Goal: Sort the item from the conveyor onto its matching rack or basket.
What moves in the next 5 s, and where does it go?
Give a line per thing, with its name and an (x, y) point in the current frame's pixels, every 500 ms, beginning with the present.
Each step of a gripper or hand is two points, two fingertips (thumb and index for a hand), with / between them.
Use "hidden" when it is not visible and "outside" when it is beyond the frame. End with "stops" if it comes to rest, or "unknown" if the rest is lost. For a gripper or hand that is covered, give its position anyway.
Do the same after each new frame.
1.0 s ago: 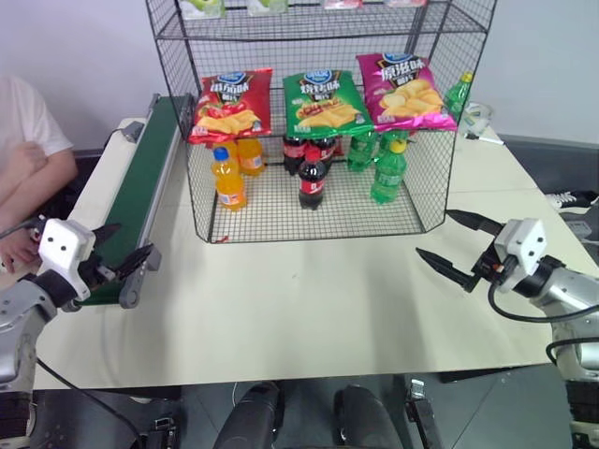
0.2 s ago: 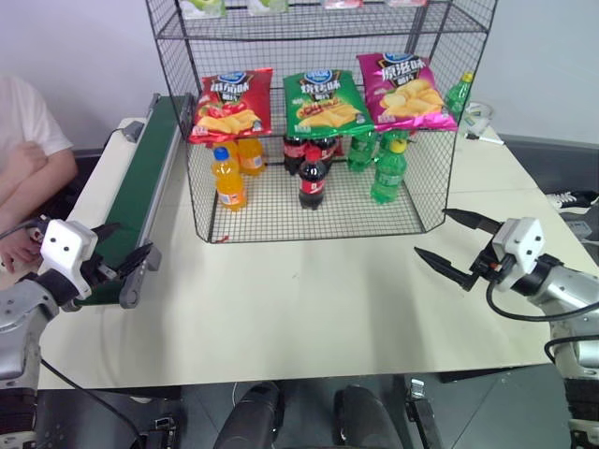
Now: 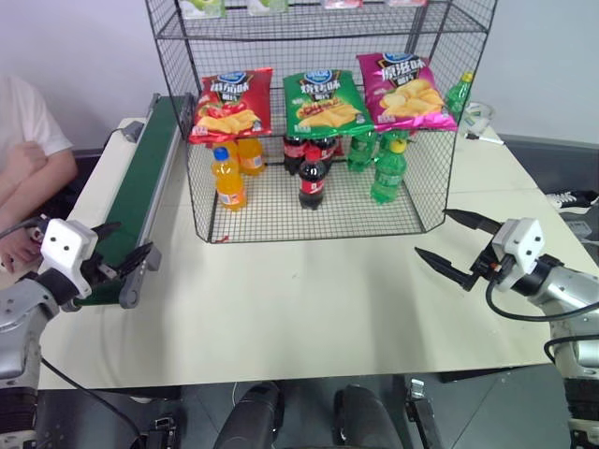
red chip bag: (231, 106) (231, 106) (205, 108) (73, 119) (84, 116) (136, 113) (162, 116) (156, 131) (152, 145) (144, 164) (135, 184)
left gripper: (122, 223)/(153, 242) (121, 223)/(154, 242) (123, 222)/(155, 241) (127, 219)/(158, 238) (126, 218)/(159, 237) (124, 221)/(157, 238) (123, 222)/(156, 240) (120, 230)/(155, 249) (91, 264)/(124, 291) (78, 270)/(105, 300) (78, 272)/(103, 301)
right gripper: (442, 210)/(415, 247) (441, 208)/(413, 246) (437, 210)/(411, 247) (435, 208)/(409, 245) (430, 207)/(405, 245) (429, 209)/(404, 247) (428, 210)/(403, 247) (425, 210)/(401, 248) (372, 238)/(358, 281) (341, 248)/(332, 294) (338, 246)/(329, 290)
hand on the right: (33, 143)/(45, 157) outside (139, 98)/(170, 111) (37, 48)/(54, 41) (54, 75)/(75, 63) (107, 103)/(118, 93) (84, 120)/(95, 116) (50, 151)/(64, 163) (42, 158)/(54, 167) (35, 160)/(46, 166) (32, 162)/(44, 168)

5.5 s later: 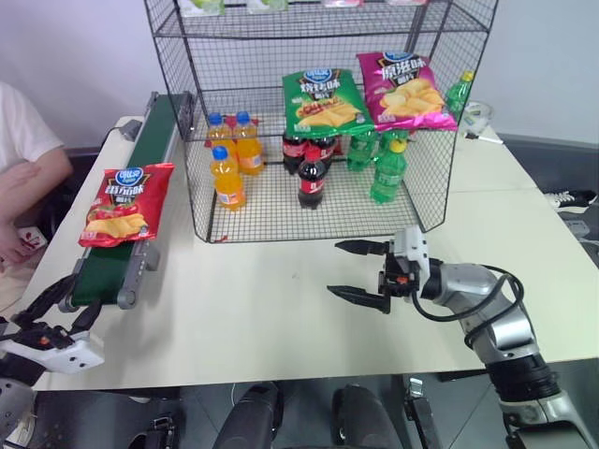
red chip bag: (126, 205) (119, 231) (109, 261) (105, 258) (152, 193) (212, 113) (212, 109) (221, 107) (234, 105) (230, 103) (228, 103)
left gripper: (78, 273)/(101, 301) (72, 268)/(97, 298) (81, 264)/(102, 298) (99, 269)/(101, 276) (145, 193)/(147, 200) (199, 101)/(201, 109) (207, 104)/(209, 110) (226, 109)/(226, 116) (229, 112)/(230, 118) (226, 110)/(227, 119) (210, 87)/(220, 132)
right gripper: (334, 244)/(326, 286) (334, 244)/(326, 286) (334, 242)/(326, 285) (336, 241)/(328, 283) (361, 211)/(340, 247) (393, 172)/(357, 201) (387, 177)/(352, 206) (382, 176)/(346, 207) (380, 181)/(345, 211) stops

